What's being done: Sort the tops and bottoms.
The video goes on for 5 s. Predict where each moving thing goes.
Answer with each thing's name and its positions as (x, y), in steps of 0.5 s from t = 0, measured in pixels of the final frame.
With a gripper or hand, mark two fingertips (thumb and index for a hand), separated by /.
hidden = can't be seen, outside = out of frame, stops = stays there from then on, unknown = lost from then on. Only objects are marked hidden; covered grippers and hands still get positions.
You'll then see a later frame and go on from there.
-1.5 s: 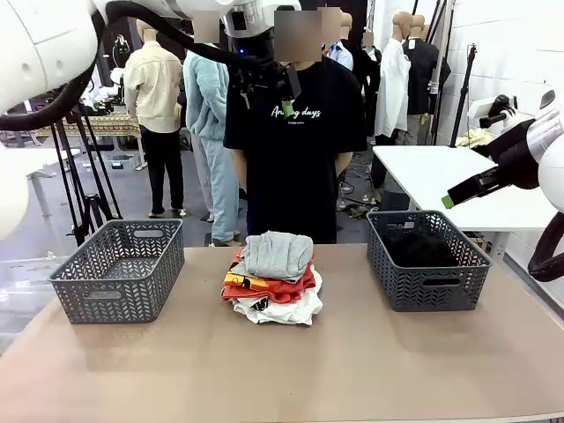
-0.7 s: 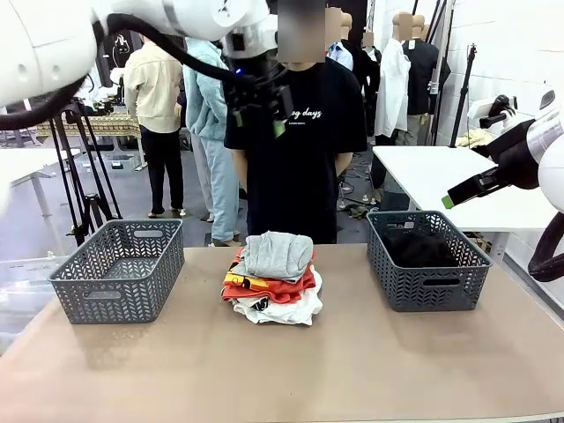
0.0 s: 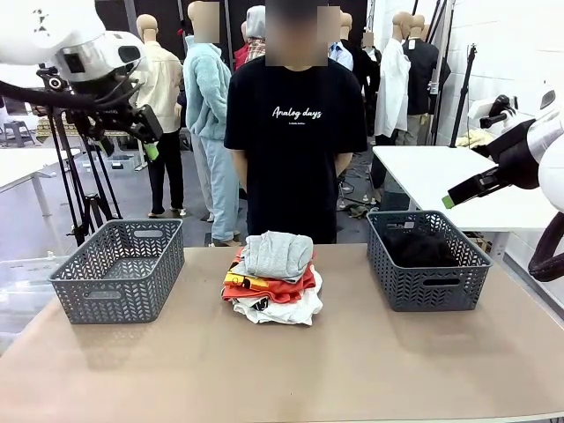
robot's left gripper: (155, 159)/(114, 157) (168, 166)/(129, 162) (143, 207)/(108, 204) (121, 186)/(84, 183) stops
robot's right gripper: (484, 191)/(447, 203) (484, 191)/(447, 203) (484, 191)/(447, 203) (484, 191)/(447, 203) (474, 188)/(438, 200) (355, 182)/(328, 188) (307, 205)/(282, 212) (297, 222)/(273, 236) (295, 229)/(272, 246) (298, 235)/(274, 249) (294, 244)/(275, 252)

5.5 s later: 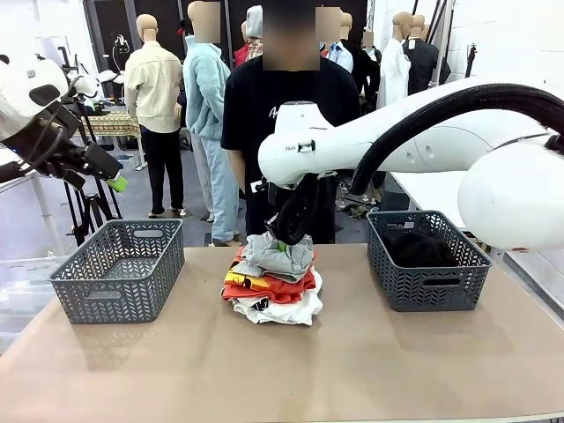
grey folded shorts: (276, 257) (275, 255) (274, 254) (272, 248) (271, 220) (279, 170) (293, 186) (290, 182) stops
human hand on the left: outside outside outside outside outside outside outside (245, 235)/(240, 239) (248, 238)/(242, 243) (216, 221)/(209, 224) (182, 204)/(173, 212)
robot's right gripper: (288, 248)/(282, 250) (282, 243)/(279, 244) (284, 247)/(281, 248) (279, 231)/(277, 232) (276, 194)/(273, 195) (283, 144)/(280, 145) (297, 148)/(294, 150) (294, 146)/(291, 147) stops

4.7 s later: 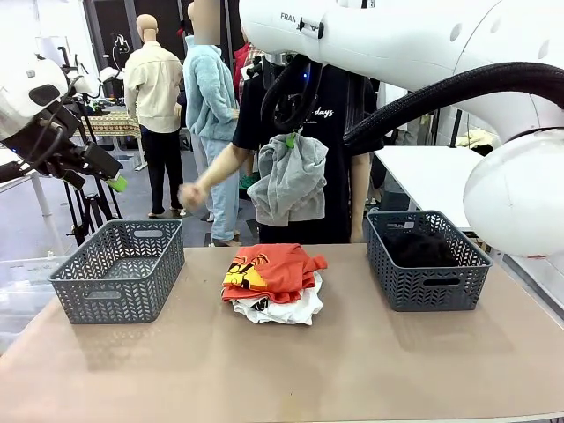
grey folded shorts: (289, 180) (289, 180) (289, 180) (289, 180) (274, 181) (256, 182) (165, 189) (195, 189) (170, 213) (146, 237) (126, 256)
human hand on the left: (194, 208)/(185, 210) (174, 202)/(165, 213) (154, 196)/(146, 216) (143, 190)/(135, 213) (140, 185)/(130, 208) (137, 181)/(127, 203) (129, 177)/(120, 197) (130, 177)/(122, 197) (165, 196)/(158, 210) (201, 215)/(194, 222) (234, 234)/(227, 236)
robot's left gripper: (121, 187)/(84, 184) (121, 187)/(84, 184) (121, 187)/(84, 184) (121, 187)/(84, 184) (92, 186)/(52, 183) (28, 178)/outside (32, 181)/outside stops
robot's right gripper: (295, 144)/(292, 145) (295, 144)/(292, 145) (295, 144)/(292, 145) (295, 144)/(292, 145) (295, 144)/(292, 145) (248, 150)/(245, 151) (186, 153)/(183, 155) (202, 154)/(199, 156) (157, 172)/(155, 174) (130, 222)/(128, 224) (130, 227)/(128, 229)

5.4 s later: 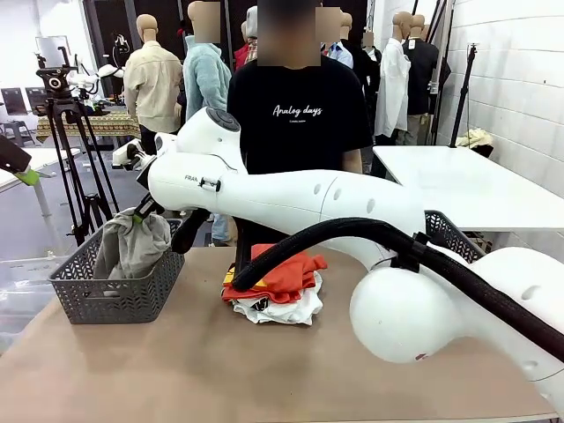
grey folded shorts: (131, 251) (137, 254) (132, 263) (130, 268) stops
robot's right gripper: (139, 217)/(137, 219) (140, 216)/(131, 224) (144, 201)/(125, 219) (149, 196)/(128, 216) (147, 195)/(125, 215) (147, 195)/(125, 215) (147, 195)/(125, 215) (161, 156)/(140, 177) (225, 97)/(200, 112) (250, 78)/(220, 88) (262, 90)/(233, 96)

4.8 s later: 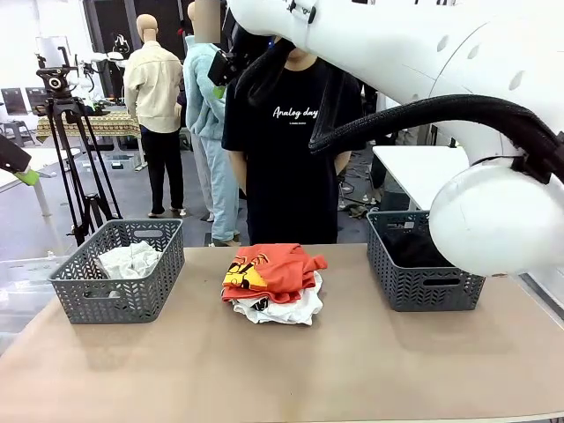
robot's left gripper: (33, 181)/outside (33, 181)/outside (33, 181)/outside (33, 181)/outside (33, 181)/outside (33, 181)/outside (33, 181)/outside (33, 181)/outside (98, 193)/(55, 192) (186, 199)/(145, 199) (185, 202)/(144, 201)
robot's right gripper: (249, 85)/(219, 95) (296, 82)/(266, 80) (345, 60)/(312, 55) (397, 75)/(360, 68) (387, 92)/(352, 85) (456, 157)/(419, 139) (476, 176)/(437, 156) (442, 148)/(403, 155) stops

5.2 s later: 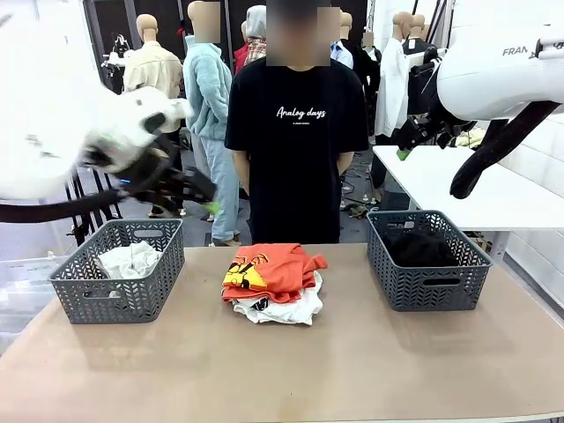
red T-shirt with yellow cartoon print: (271, 272) (271, 272) (271, 272) (271, 273) (271, 275) (272, 275) (272, 276) (272, 276) (271, 270) (267, 237) (267, 191)
robot's left gripper: (222, 211)/(183, 211) (299, 248)/(267, 242) (294, 253)/(262, 245) (296, 271)/(264, 263) (294, 274)/(263, 268) (288, 277)/(270, 273) (278, 277)/(275, 276) (276, 277)/(275, 277) (279, 277)/(277, 277) (267, 202)/(266, 202) (260, 137)/(258, 136)

